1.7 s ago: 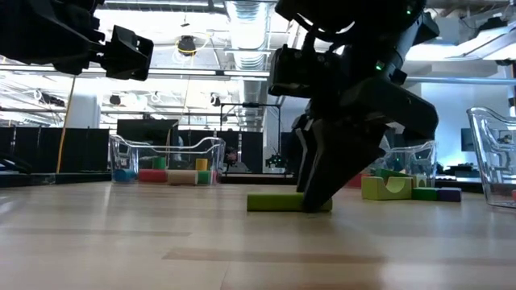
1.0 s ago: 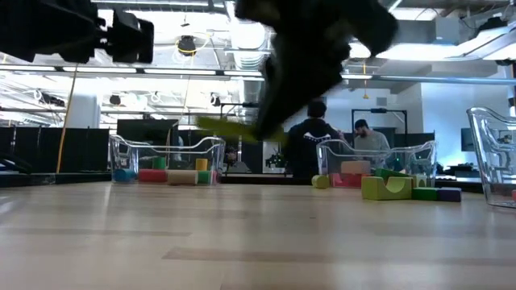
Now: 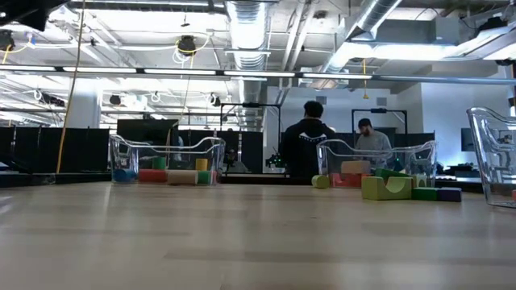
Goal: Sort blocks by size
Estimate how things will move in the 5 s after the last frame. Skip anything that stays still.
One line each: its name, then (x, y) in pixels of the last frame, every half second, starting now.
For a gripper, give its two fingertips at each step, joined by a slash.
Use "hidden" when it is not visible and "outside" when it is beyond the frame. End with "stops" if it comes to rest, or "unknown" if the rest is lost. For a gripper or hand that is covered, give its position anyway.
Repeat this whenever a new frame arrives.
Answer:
robot's right gripper: outside outside outside outside outside outside outside outside outside outside/(276, 1) outside

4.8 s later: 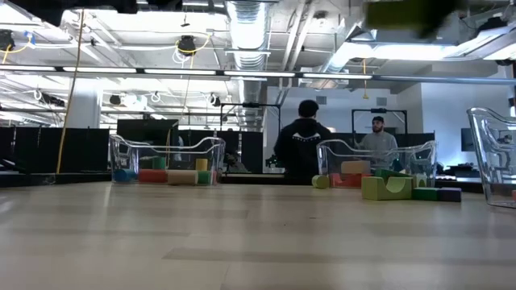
robot's left gripper: outside (187, 12)/(155, 7) (184, 24)/(150, 21) (183, 25)/(149, 24) (183, 24)/(149, 25) (183, 24)/(149, 25) (183, 24)/(149, 25) (181, 30)/(147, 30) (178, 39)/(143, 37) (175, 49)/(138, 45) (173, 53)/(137, 49)
robot's right gripper: (422, 34)/(414, 37) outside outside outside outside outside outside outside (407, 48)/(394, 56) (350, 96)/(353, 91) (389, 161)/(372, 154)

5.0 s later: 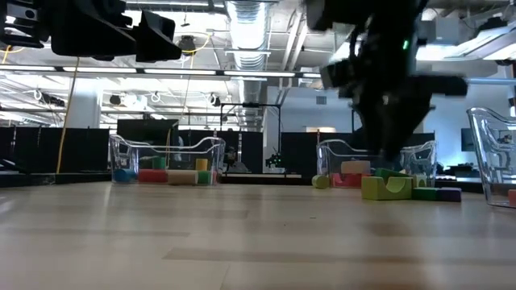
lime green arch block: (387, 188) (382, 188) (377, 188) (368, 184) (344, 168) (320, 152) (291, 128) (242, 81) (258, 85) (305, 101) (348, 121)
robot's left gripper: (173, 53)/(137, 49) (174, 52)/(137, 49) (173, 53)/(136, 50) (173, 53)/(136, 50) (173, 54)/(136, 51) (174, 52)/(137, 49) (195, 73)/(175, 79) (161, 75)/(149, 76) (124, 113)/(109, 106) (128, 104)/(113, 96) (132, 115)/(115, 111)
robot's right gripper: (389, 161)/(372, 154) (380, 186)/(362, 177) (390, 187)/(371, 178) (365, 185)/(349, 176) (368, 203)/(352, 194) (361, 201)/(351, 194) (259, 116)/(257, 115) (221, 72)/(224, 71) (231, 77)/(232, 77) (302, 104)/(303, 106) (335, 124)/(338, 125)

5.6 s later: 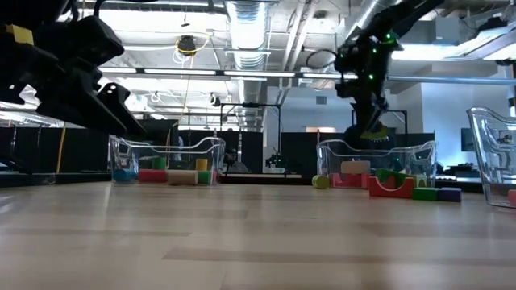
lime green arch block: (374, 132) (385, 148) (385, 164) (392, 173) (399, 177) stops
red arch block: (391, 188) (391, 188) (391, 188) (391, 188) (391, 188) (391, 188) (391, 188) (370, 187) (286, 184) (282, 184) hidden
green flat block: (425, 194) (425, 194) (425, 194) (425, 194) (425, 194) (425, 194) (425, 194) (411, 198) (352, 216) (347, 217) (347, 217)
natural wood block: (356, 168) (356, 168) (353, 168) (344, 175) (337, 180) (337, 180) (337, 180) (337, 180) (337, 180) (337, 180) hidden
robot's left gripper: (142, 133)/(125, 133) (145, 130)/(128, 129) (146, 129)/(129, 128) (146, 128)/(128, 129) (156, 110)/(138, 112) (161, 105)/(140, 107) (163, 101)/(140, 106) (171, 81)/(150, 85) (167, 81)/(140, 81) (200, 106)/(167, 103) (278, 132)/(259, 121)
robot's right gripper: (356, 135)/(360, 135) (369, 154)/(373, 154) (367, 154)/(373, 154) (362, 149)/(369, 151) (367, 114)/(372, 119) (426, 141)/(423, 140) (468, 173)/(466, 167) (426, 197)/(431, 200) (386, 155)/(390, 166) (408, 124)/(407, 139) (452, 118)/(443, 134)

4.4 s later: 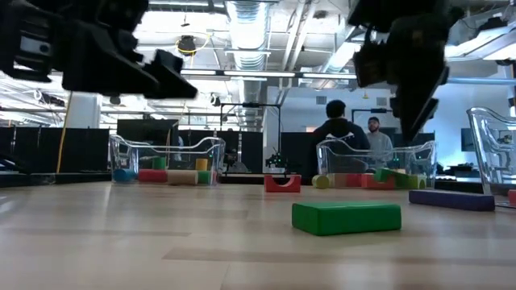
green flat block: (347, 217) (347, 217) (347, 217) (347, 217) (329, 206) (299, 171) (279, 126) (259, 81) (252, 62) (255, 61) (258, 59)
robot's left gripper: (189, 92)/(157, 89) (262, 132)/(236, 124) (333, 163)/(346, 157) (331, 203)/(360, 221) (313, 220)/(321, 235) (292, 121)/(292, 127) (263, 58)/(256, 49) (250, 67)/(240, 57) (251, 71)/(241, 62) (251, 73)/(241, 64) (250, 67)/(239, 56)
robot's right gripper: (403, 128)/(403, 142) (444, 118)/(436, 135) (462, 118)/(448, 131) (476, 107)/(457, 122) (437, 92)/(420, 107) (418, 70)/(398, 79) (340, 31)/(328, 30) (274, 68)/(269, 52) (250, 83)/(249, 66) (250, 72)/(249, 59) (252, 63)/(251, 54)

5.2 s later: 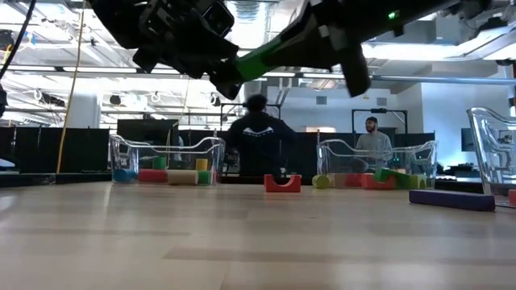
robot's left gripper: (252, 71)/(234, 52) (251, 115)/(242, 109) (260, 153)/(256, 155) (263, 154)/(262, 157) (261, 157)/(259, 161) (259, 154)/(260, 157) (257, 164)/(257, 166) (264, 178)/(266, 182) (268, 174)/(270, 177) (268, 174)/(270, 177) (277, 188)/(280, 191)
robot's right gripper: (261, 62)/(261, 53) (325, 17)/(325, 12) (462, 54)/(453, 56) outside outside outside outside outside outside outside outside

